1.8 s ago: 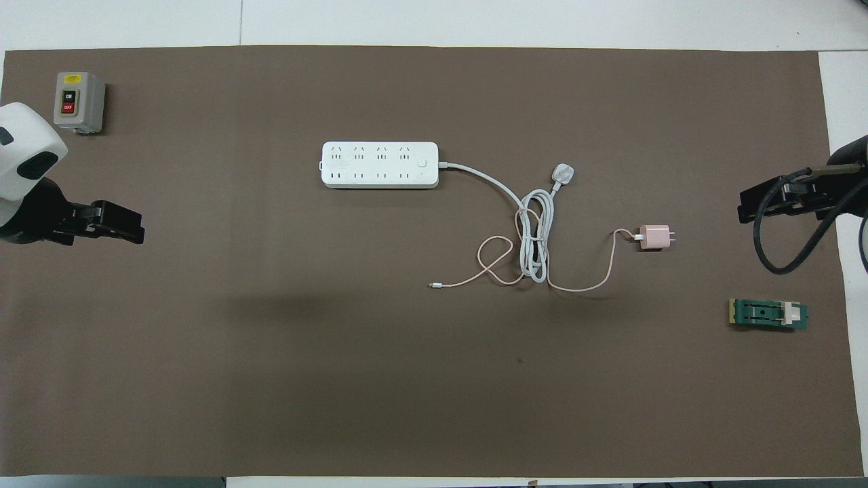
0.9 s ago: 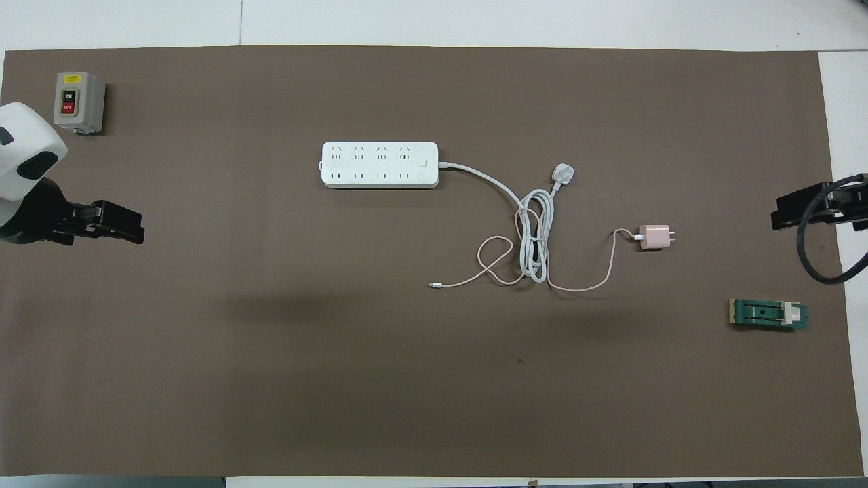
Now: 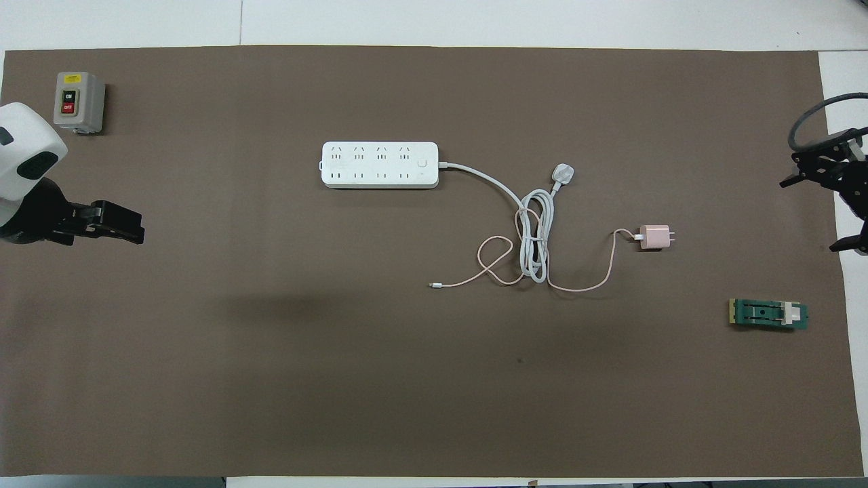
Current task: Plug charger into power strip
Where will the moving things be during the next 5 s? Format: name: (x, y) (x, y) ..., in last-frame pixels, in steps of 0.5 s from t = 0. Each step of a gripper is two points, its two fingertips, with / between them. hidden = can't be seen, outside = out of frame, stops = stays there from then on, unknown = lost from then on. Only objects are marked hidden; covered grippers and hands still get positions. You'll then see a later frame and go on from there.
robot's right gripper: (837, 242)/(790, 183) (772, 245)/(747, 183) (741, 221)/(730, 163) (701, 236)/(693, 183) (689, 247)/(681, 197) (676, 254)/(668, 206) (669, 260)/(660, 212) (663, 261)/(655, 214) stops

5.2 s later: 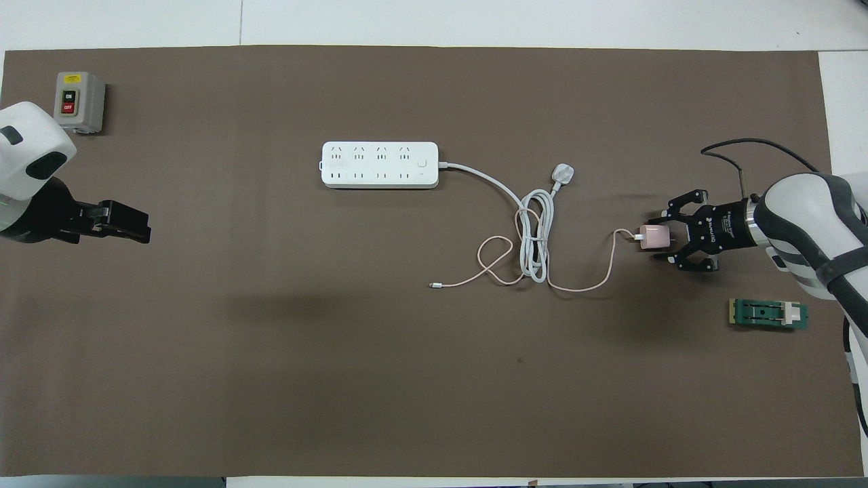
pink charger with cable: (655, 237) (659, 230) (650, 184) (568, 166) (467, 175) (400, 187) (362, 192) (370, 192) (378, 205) stops
robot's left gripper: (143, 235)/(76, 236) (161, 234)/(97, 235) (191, 223)/(143, 231) (235, 209)/(213, 223) (274, 184)/(275, 205) (293, 174)/(308, 201) (307, 178)/(323, 205) (314, 175)/(329, 200) (356, 182)/(364, 207) (360, 197)/(367, 220) (365, 199)/(371, 213)
robot's right gripper: (656, 255)/(651, 221) (657, 239)/(654, 216) (654, 188)/(649, 160) (552, 184)/(548, 155) (457, 199)/(459, 168) (389, 208)/(395, 176) (362, 210)/(369, 178) (373, 215)/(377, 184) (379, 222)/(380, 191) stops

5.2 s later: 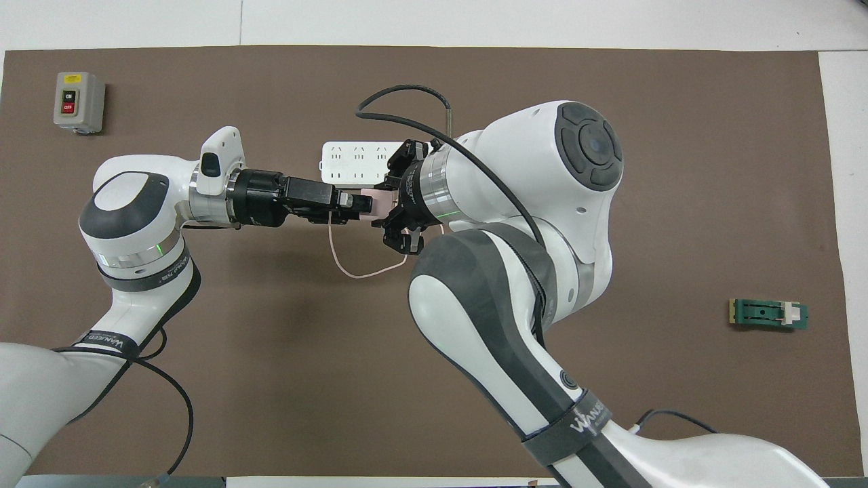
pink charger with cable: (378, 205) (378, 205) (374, 207) (367, 208) (336, 203) (307, 187) (302, 167) (311, 160) (318, 160) hidden hidden
robot's left gripper: (368, 202)/(373, 212) (372, 205)/(375, 209) (371, 204)/(374, 208) (363, 208)/(363, 212) (335, 207)/(328, 204) (306, 193)/(295, 184) (304, 169)/(294, 155) (306, 170)/(298, 155) (315, 167)/(307, 151) (327, 170)/(320, 154) (324, 175)/(318, 160)
robot's right gripper: (378, 221)/(380, 191) (380, 222)/(381, 191) (383, 226)/(385, 180) (441, 212)/(438, 144) (590, 216)/(558, 149) (758, 234)/(693, 199) (837, 221)/(761, 208) (833, 204)/(758, 201) (831, 204)/(757, 205) (828, 209)/(754, 210) (827, 211)/(753, 212)

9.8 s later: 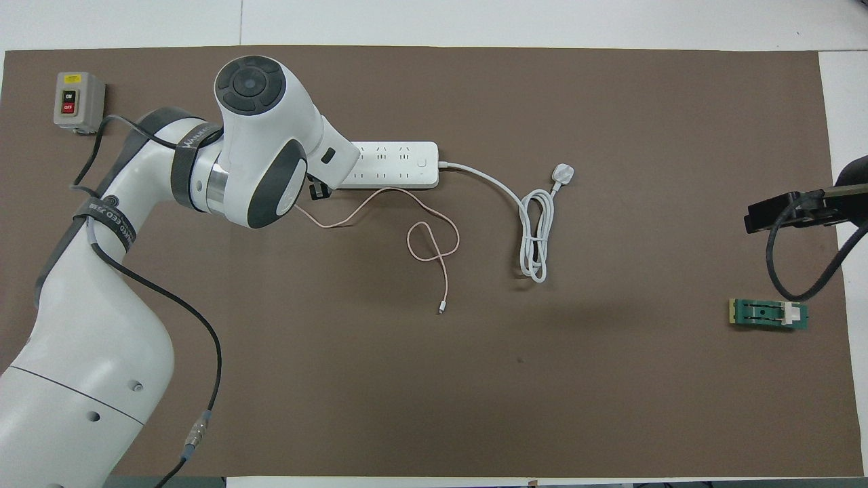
robot's left gripper: (327, 179)/(324, 162) (327, 179)/(325, 163) (328, 178)/(327, 162) (329, 178)/(330, 162) (344, 192)/(344, 155) (340, 192)/(321, 142) (294, 227)/(243, 189) (223, 230)/(148, 232) (147, 220)/(71, 235) (134, 243)/(57, 260) (130, 246)/(54, 264)

